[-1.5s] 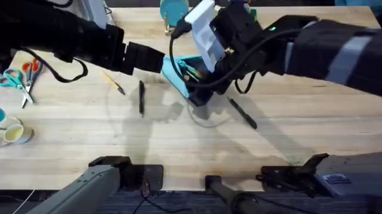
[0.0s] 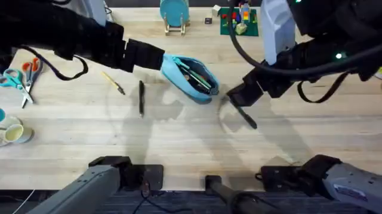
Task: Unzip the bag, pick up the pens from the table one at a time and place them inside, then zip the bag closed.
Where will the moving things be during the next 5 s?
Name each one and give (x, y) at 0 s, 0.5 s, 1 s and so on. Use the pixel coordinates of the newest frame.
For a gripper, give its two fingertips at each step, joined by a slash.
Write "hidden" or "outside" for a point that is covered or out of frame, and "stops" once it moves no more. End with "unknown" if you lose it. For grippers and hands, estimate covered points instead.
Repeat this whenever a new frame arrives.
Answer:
black pen: (242, 113) (242, 113) (242, 113) (242, 113) (242, 113) (242, 113) (243, 106) (245, 98) (246, 90) (230, 77) (213, 64)
robot's right gripper: (233, 92)/(257, 71) (241, 107)/(265, 88) (236, 111)/(261, 97) (228, 123)/(249, 111) (229, 123)/(248, 111) (230, 119)/(251, 106) (231, 117)/(251, 105) (241, 110)/(241, 110) (245, 91)/(245, 91) (236, 62)/(236, 62) (211, 63)/(211, 63)

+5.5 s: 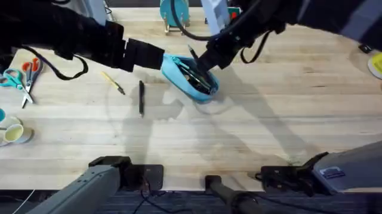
black pen: (200, 67) (198, 73) (197, 77) stops
robot's left gripper: (127, 51)/(158, 59) (127, 51)/(158, 59) (127, 51)/(158, 59) (127, 51)/(158, 59) (127, 51)/(158, 59) (127, 51)/(158, 59) (127, 52)/(158, 60) (124, 54)/(155, 62) (113, 73)/(145, 70) (123, 88)/(151, 84) (129, 89)/(155, 86)
robot's right gripper: (200, 65)/(200, 65) (195, 73)/(195, 72) (190, 81)/(199, 70) (187, 85)/(201, 68) (191, 71)/(207, 52) (223, 55)/(244, 34) (242, 76)/(266, 53) (240, 89)/(263, 70) stops

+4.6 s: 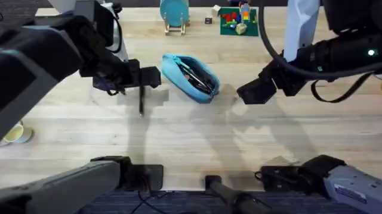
black pen with silver tip: (141, 99) (141, 99) (141, 99) (141, 99) (140, 99) (139, 93) (139, 77) (143, 67) (150, 60) (163, 62) (172, 61)
robot's left gripper: (125, 89)/(152, 85) (130, 91)/(155, 88) (130, 92)/(155, 89) (138, 90)/(145, 90) (142, 90)/(142, 90) (144, 89)/(144, 89) (144, 64)/(144, 64) (149, 51)/(149, 51) (157, 39)/(157, 39) (164, 42)/(164, 42) (173, 41)/(173, 41)

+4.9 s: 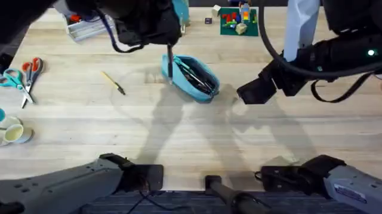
black pen with silver tip: (170, 61) (181, 60) (193, 60) (190, 67) (193, 73) (194, 75) (195, 76) stops
robot's left gripper: (168, 40)/(168, 40) (186, 39)/(186, 38) (188, 44)/(188, 44) (182, 53)/(182, 53) (190, 62)/(190, 62) (191, 66)/(191, 66) (191, 69)/(191, 69) (181, 79)/(200, 59) (182, 75)/(203, 56) (176, 49)/(208, 33) (143, 40)/(179, 33)
robot's right gripper: (240, 89)/(263, 70) (240, 89)/(263, 70) (242, 95)/(265, 76) (252, 117)/(274, 97) (257, 125)/(279, 106) stops

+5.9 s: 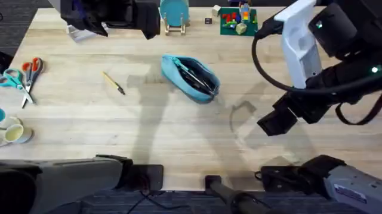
robot's left gripper: (108, 33)/(146, 34) (114, 31)/(144, 40) (105, 19)/(128, 37) (101, 10)/(125, 33) (102, 9)/(124, 34) (108, 17)/(127, 38) stops
robot's right gripper: (263, 123)/(286, 101) (246, 116)/(267, 97) (218, 78)/(239, 71) (206, 45)/(227, 51) (195, 42)/(216, 55) (181, 57)/(202, 71) (176, 62)/(198, 78) (173, 51)/(195, 70) (170, 53)/(190, 73) (166, 46)/(186, 66) (166, 42)/(185, 63)

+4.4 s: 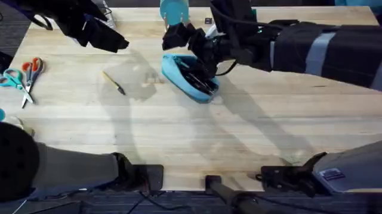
robot's right gripper: (168, 49)/(187, 69) (167, 44)/(187, 65) (159, 22)/(178, 46) outside/(172, 27) (157, 5)/(178, 34) (178, 36)/(199, 63) (181, 52)/(201, 77) (182, 57)/(202, 80) (178, 51)/(197, 73) (172, 49)/(190, 71) (169, 42)/(187, 65)

